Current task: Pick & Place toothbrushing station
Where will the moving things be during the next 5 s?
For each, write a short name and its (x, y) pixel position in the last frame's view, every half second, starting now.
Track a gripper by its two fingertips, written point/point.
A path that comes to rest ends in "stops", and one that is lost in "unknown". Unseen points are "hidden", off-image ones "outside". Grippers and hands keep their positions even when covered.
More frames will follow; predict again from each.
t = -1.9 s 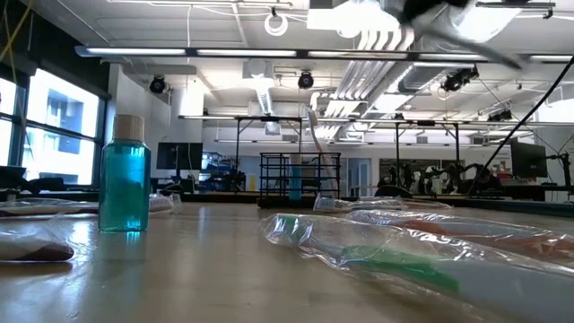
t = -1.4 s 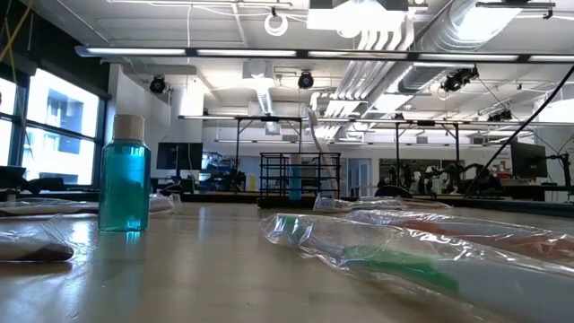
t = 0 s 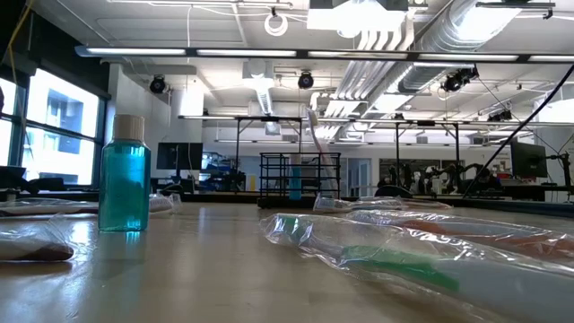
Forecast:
wrapped grey-white toothbrush: hidden hidden hidden hidden hidden (276, 47) (273, 77) (271, 92) (271, 109) (269, 120) (270, 134)
robot's left gripper: outside outside outside outside outside (284, 30)/(284, 28) (283, 63)/(283, 61) (277, 78)/(277, 76) (280, 101)/(280, 99) (275, 111)/(275, 110) (278, 124)/(279, 122)

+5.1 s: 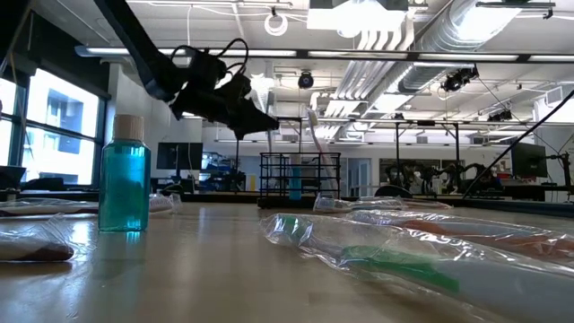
wrapped grey-white toothbrush: (270, 136) (270, 145) (270, 152) (270, 156) (272, 160) stops
robot's left gripper: (279, 124)/(279, 123) (278, 139)/(279, 138) (277, 142)/(278, 140) (276, 144)/(277, 142) (275, 146)/(278, 141) (274, 126)/(279, 121) (262, 69)/(267, 63) (253, 28)/(250, 11) (256, 32)/(251, 8) (261, 14)/outside (255, 3)/outside

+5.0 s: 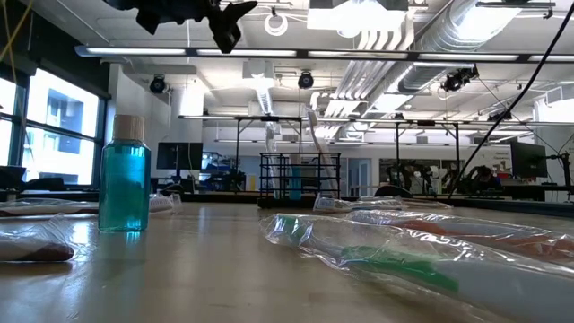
wrapped green-white toothbrush: hidden hidden hidden hidden hidden hidden (545, 105) (447, 40) (373, 32) (347, 45) (337, 67)
robot's left gripper: (255, 3)/outside (252, 10)/outside (251, 12)/outside (251, 13)/outside (249, 17)/outside (248, 18)/outside (245, 19)/outside (234, 13)/outside (233, 12)/outside (237, 18)/outside (253, 26)/outside
robot's right gripper: outside outside outside outside outside outside (540, 106)/(542, 107) (404, 14)/(405, 15) (368, 29)/(369, 29) (340, 38)/(341, 39) (333, 62)/(333, 62)

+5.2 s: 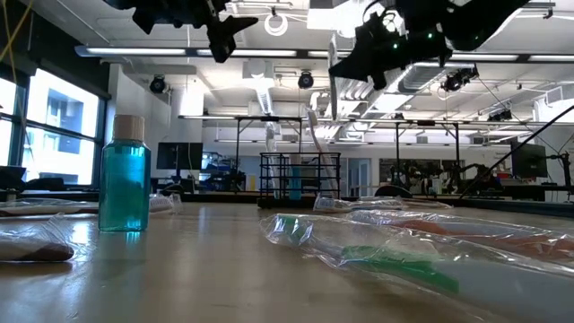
wrapped green-white toothbrush: (333, 76) (325, 102) (320, 123) (321, 135) (321, 148) (322, 152) stops
robot's left gripper: (257, 18)/outside (267, 7)/outside (268, 15)/outside (268, 16)/outside (268, 16)/outside (268, 16)/outside (268, 16)/outside (266, 9)/outside outside outside outside
robot's right gripper: (329, 72)/(330, 73) (323, 94)/(324, 94) (315, 115)/(316, 115) (312, 130)/(313, 130) (313, 135)/(314, 135) (315, 141)/(317, 142) (317, 142)/(322, 145) (330, 120)/(341, 124) (350, 71)/(359, 81) (365, 9)/(364, 30) outside/(363, 20)

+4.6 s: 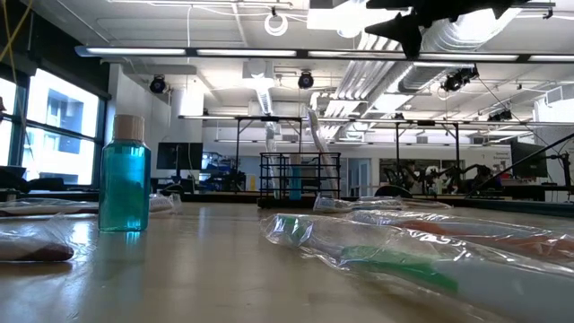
robot's left gripper: outside outside outside outside (172, 13)/outside (143, 74)/(133, 49) (161, 95)/(150, 72) (140, 133)/(126, 121) (141, 147)/(128, 140) (143, 148)/(130, 142) (135, 146)/(128, 143)
robot's right gripper: (366, 6)/(364, 28) outside/(363, 15) outside outside outside outside outside outside outside outside outside

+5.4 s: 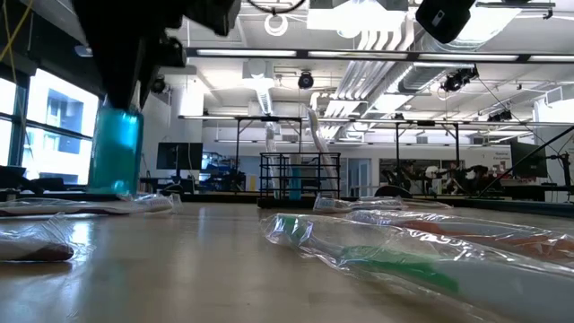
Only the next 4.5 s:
blue mouthwash bottle: (117, 140) (209, 98) (300, 56) (297, 74) (295, 92) (296, 99) (310, 62) hidden hidden hidden
robot's left gripper: (138, 112)/(132, 107) (256, 14)/(263, 4) (288, 48)/(297, 41) (293, 77)/(302, 72) (285, 89)/(293, 84) (287, 96)/(295, 92) (297, 68)/(305, 60) outside outside outside
robot's right gripper: outside outside outside outside outside outside outside outside outside outside/(371, 1)

